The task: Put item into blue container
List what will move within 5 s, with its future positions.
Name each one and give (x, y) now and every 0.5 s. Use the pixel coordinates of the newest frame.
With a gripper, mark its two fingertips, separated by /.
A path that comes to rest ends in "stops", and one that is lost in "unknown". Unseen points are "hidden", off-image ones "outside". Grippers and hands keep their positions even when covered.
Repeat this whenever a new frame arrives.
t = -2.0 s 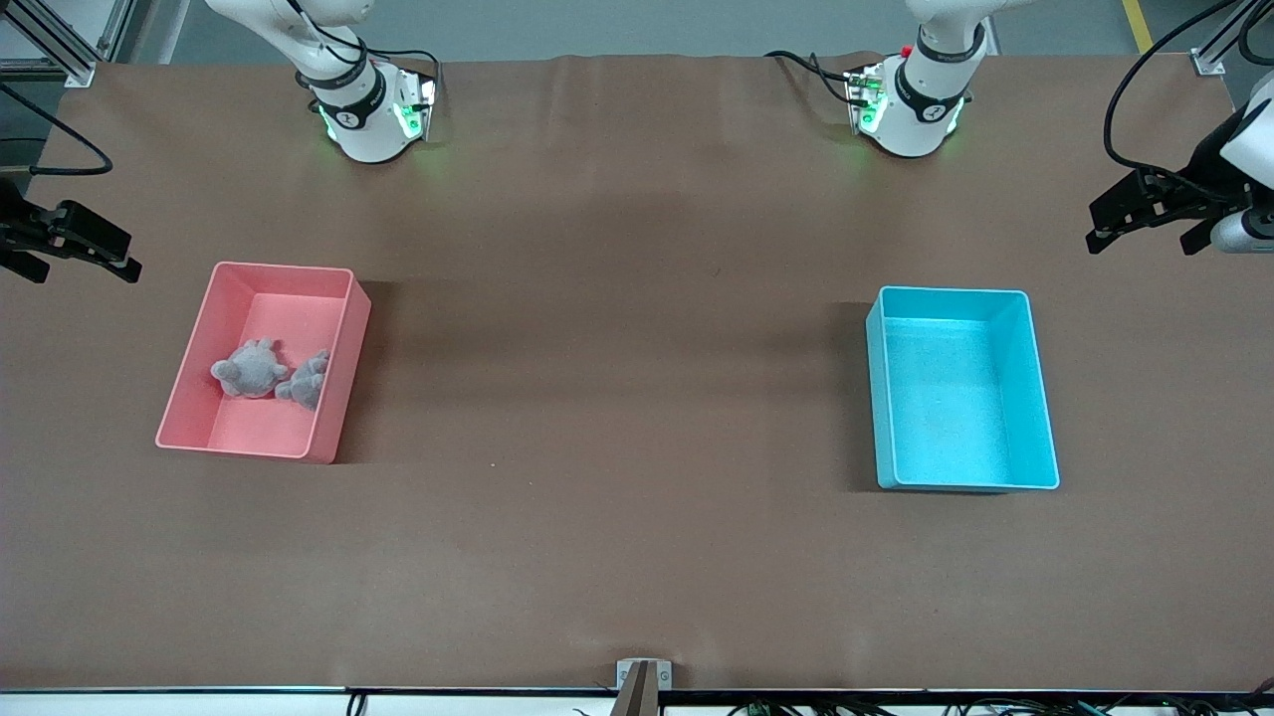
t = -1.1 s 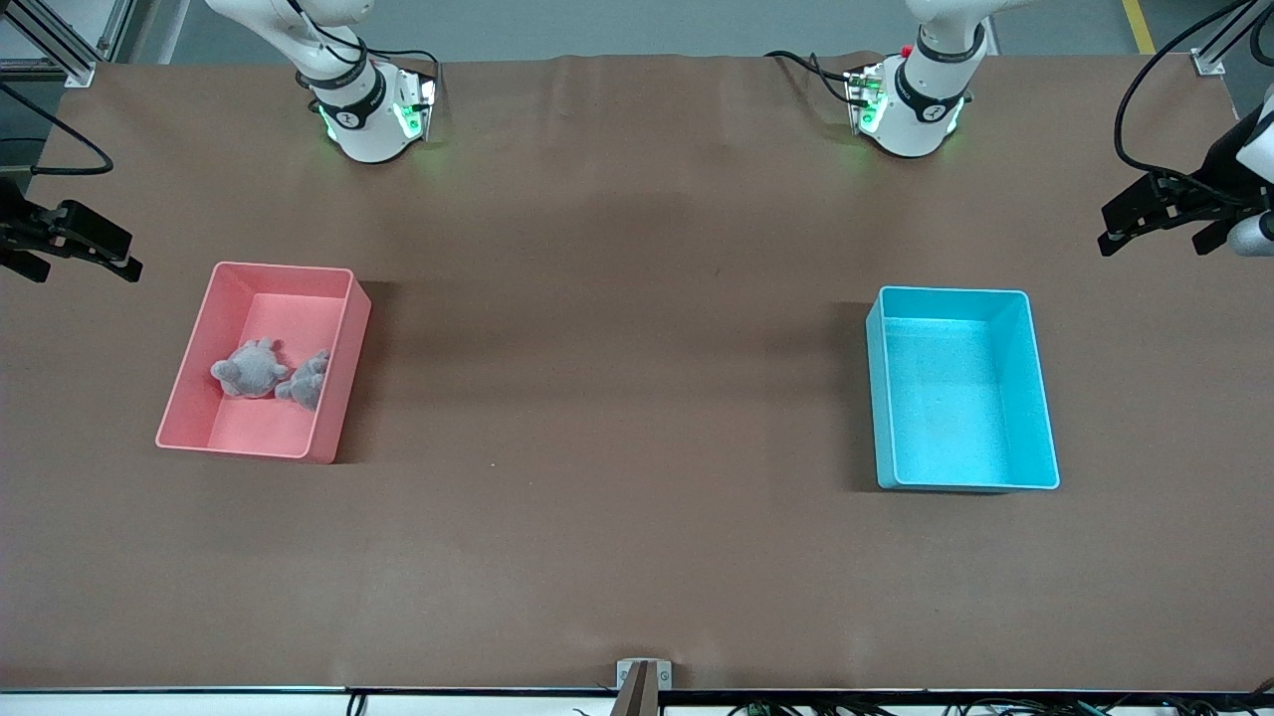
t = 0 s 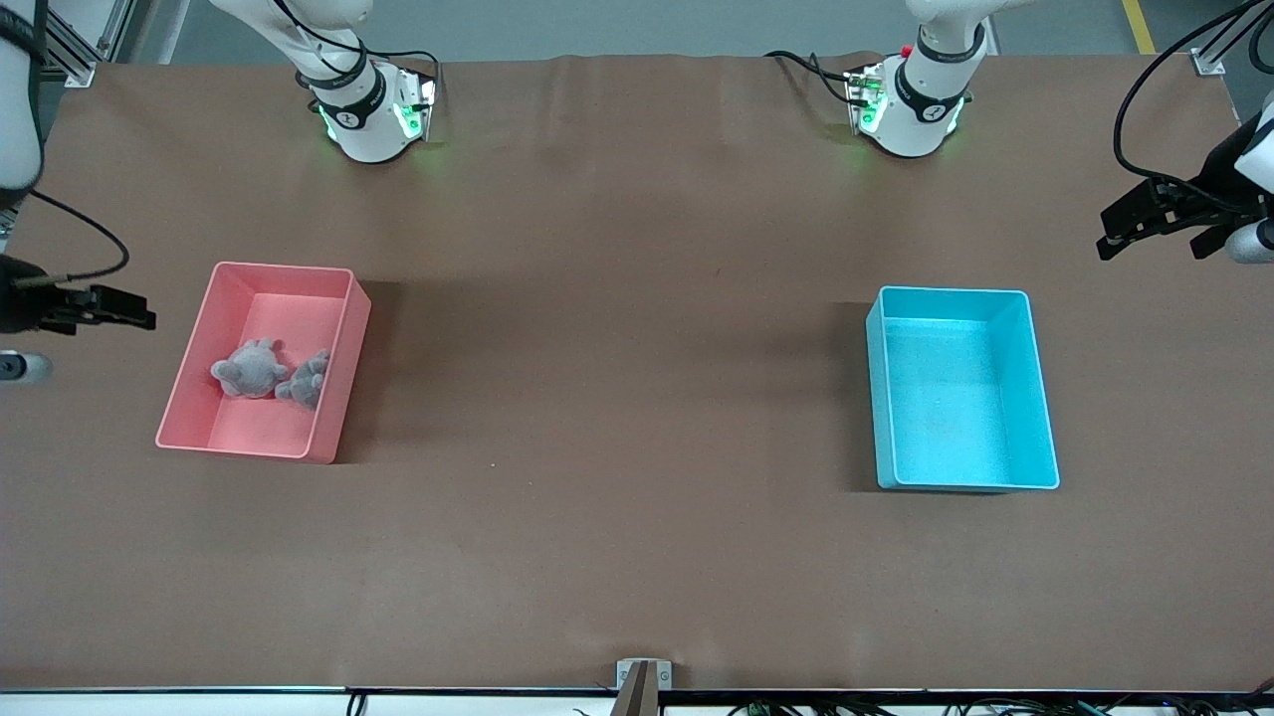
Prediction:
light gray plush toy: (249, 368) (249, 368) (249, 368) (249, 368) (249, 368) (249, 368) (250, 365) (222, 354) (298, 338) (404, 321) (532, 307)
robot's left gripper: (1104, 254)/(1190, 252) (1101, 264)/(1185, 262) (1116, 270)/(1199, 266) (1131, 270)/(1215, 264) stops
robot's right gripper: (80, 329)/(152, 324) (139, 360)/(202, 353) (168, 374)/(226, 368) (191, 389)/(245, 382) (217, 381)/(267, 373) (226, 378)/(273, 370) (242, 378)/(264, 372) (225, 372)/(235, 369) (197, 348)/(210, 344) (354, 327)/(368, 326) (538, 305)/(550, 306)

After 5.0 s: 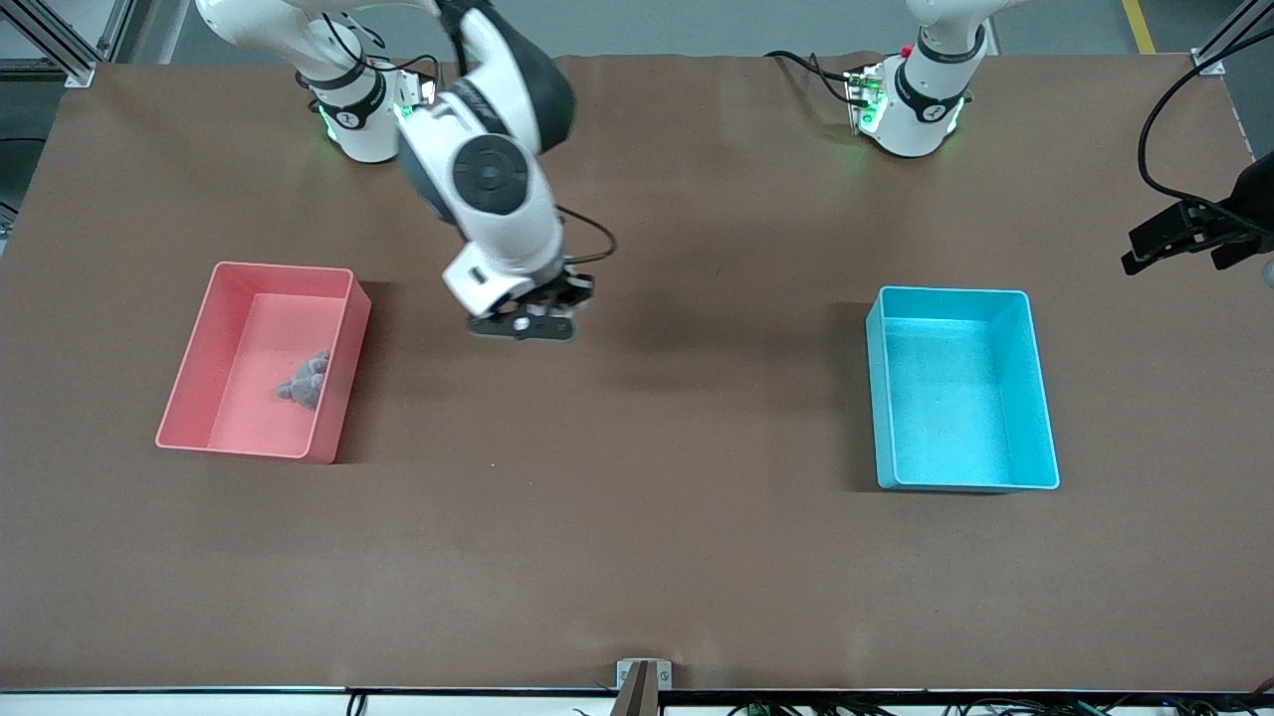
light gray plush toy: (541, 306) hidden (669, 314) (669, 314) (669, 314) (669, 314) hidden hidden hidden (768, 368) (879, 381)
robot's left gripper: (1128, 268)/(1211, 263) (1108, 283)/(1187, 279) (1032, 326)/(1104, 328) (911, 367)/(975, 366) (781, 374)/(837, 359) (659, 347)/(703, 321) (644, 328)/(683, 302) (654, 318)/(677, 302) (665, 320)/(673, 315) (729, 357)/(737, 350) (926, 403)/(936, 397)
robot's right gripper: (548, 305)/(561, 306) (651, 309)/(661, 311) (657, 316)/(668, 318) (624, 303)/(669, 312) (454, 266)/(522, 275) (254, 301)/(324, 294) (205, 379)/(263, 351) (221, 402)/(265, 359) (246, 398)/(286, 356) (266, 388)/(306, 350) (276, 390)/(316, 355)

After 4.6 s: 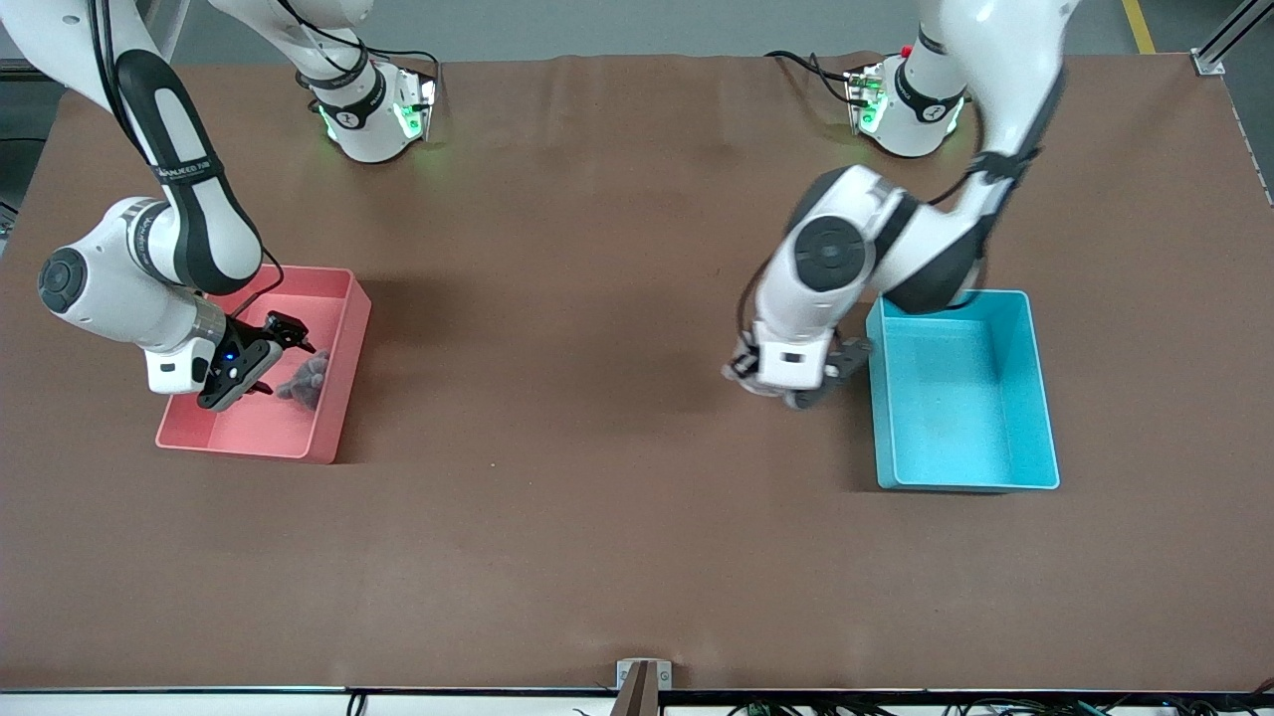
light gray plush toy: (768, 368) (900, 383) (1001, 410) (982, 441) stops
darker gray plush toy: (305, 380) (305, 380) (305, 380) (303, 382) (298, 386) (282, 384) (301, 350) (465, 310) (631, 294) (671, 304) (677, 300)
robot's left gripper: (754, 364)/(762, 357) (959, 406)/(969, 401) (1000, 398)/(1014, 392) (1029, 421)/(1084, 394) (1127, 388)/(1203, 370) (1157, 294)/(1250, 281) (1132, 251)/(1216, 239) (1113, 272)/(1194, 262) (1111, 275)/(1191, 264) (1084, 275)/(1164, 267) (989, 314)/(1060, 311)
robot's right gripper: (269, 388)/(308, 350) (277, 391)/(317, 356) (283, 399)/(325, 366) (298, 395)/(324, 375) (306, 392)/(315, 385) (267, 390)/(276, 382) (284, 345)/(295, 339) (484, 291)/(496, 289) (646, 281)/(657, 282) (673, 298)/(683, 299) (653, 289)/(692, 294)

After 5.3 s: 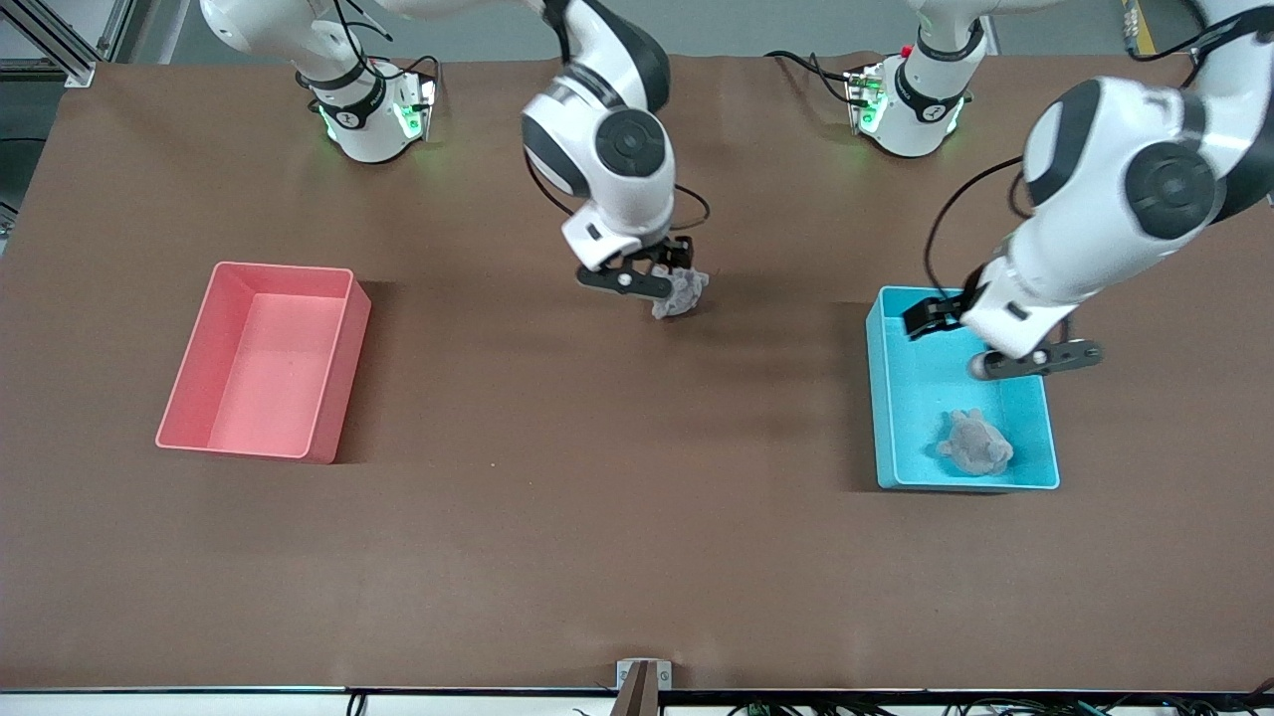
darker gray plush toy: (679, 292) hidden hidden hidden hidden hidden (695, 322) (781, 347) (922, 362) (1040, 371) (1002, 380)
robot's left gripper: (914, 334)/(980, 326) (793, 348)/(851, 336) (678, 327)/(727, 308) (647, 291)/(690, 274) (675, 282)/(708, 269) (685, 286)/(694, 282) (691, 304)/(698, 301) (764, 324)/(771, 321) (926, 351)/(934, 349) (1057, 355)/(1063, 353) (1026, 367)/(1034, 365)
robot's right gripper: (612, 259)/(668, 268) (506, 225)/(570, 232) (326, 238)/(393, 235) (207, 269)/(272, 263) (127, 283)/(203, 277) (40, 277)/(126, 273) (70, 294)/(153, 290) (69, 294)/(151, 290) (56, 292)/(140, 288) (40, 291)/(126, 289) (34, 290)/(122, 289)

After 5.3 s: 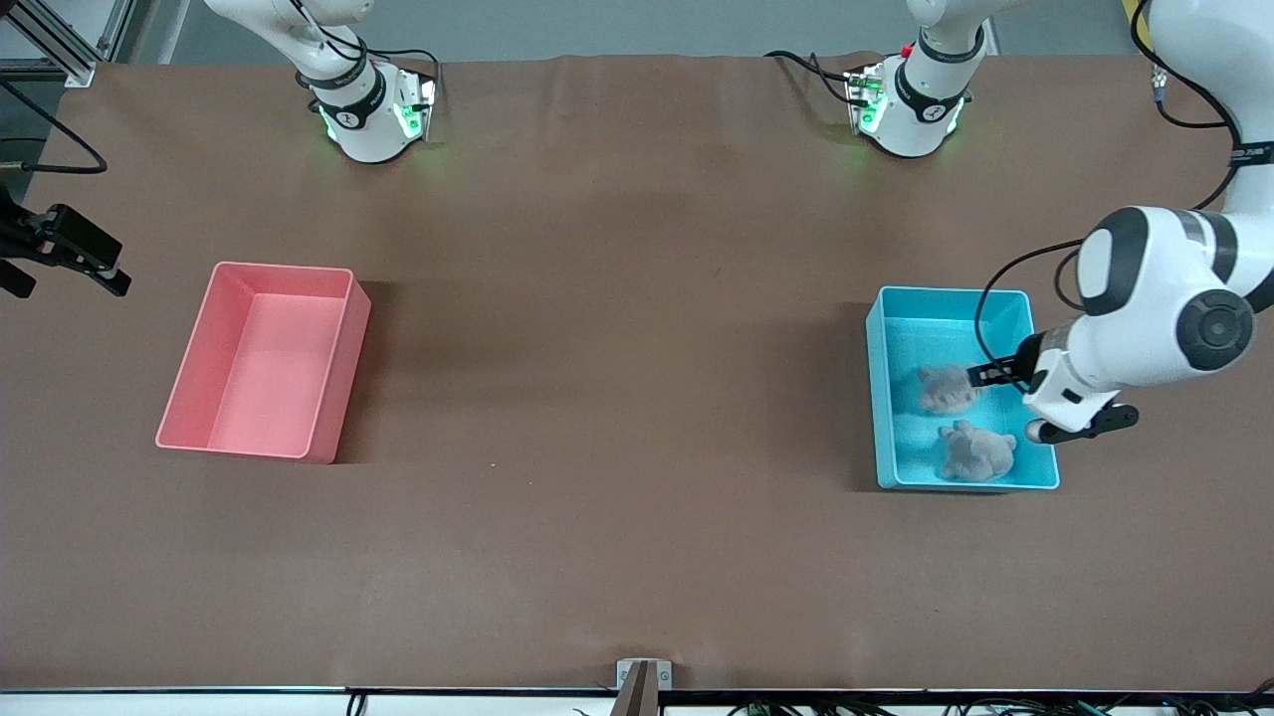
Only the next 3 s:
darker gray plush toy: (950, 388) (939, 376) (928, 365) stops
robot's left gripper: (972, 378)/(1001, 372) (1005, 390)/(1072, 372) (1076, 361)/(1157, 346) (1097, 329)/(1186, 318) (1144, 264)/(1242, 257) (1122, 234)/(1210, 229) (1077, 234)/(1161, 232)

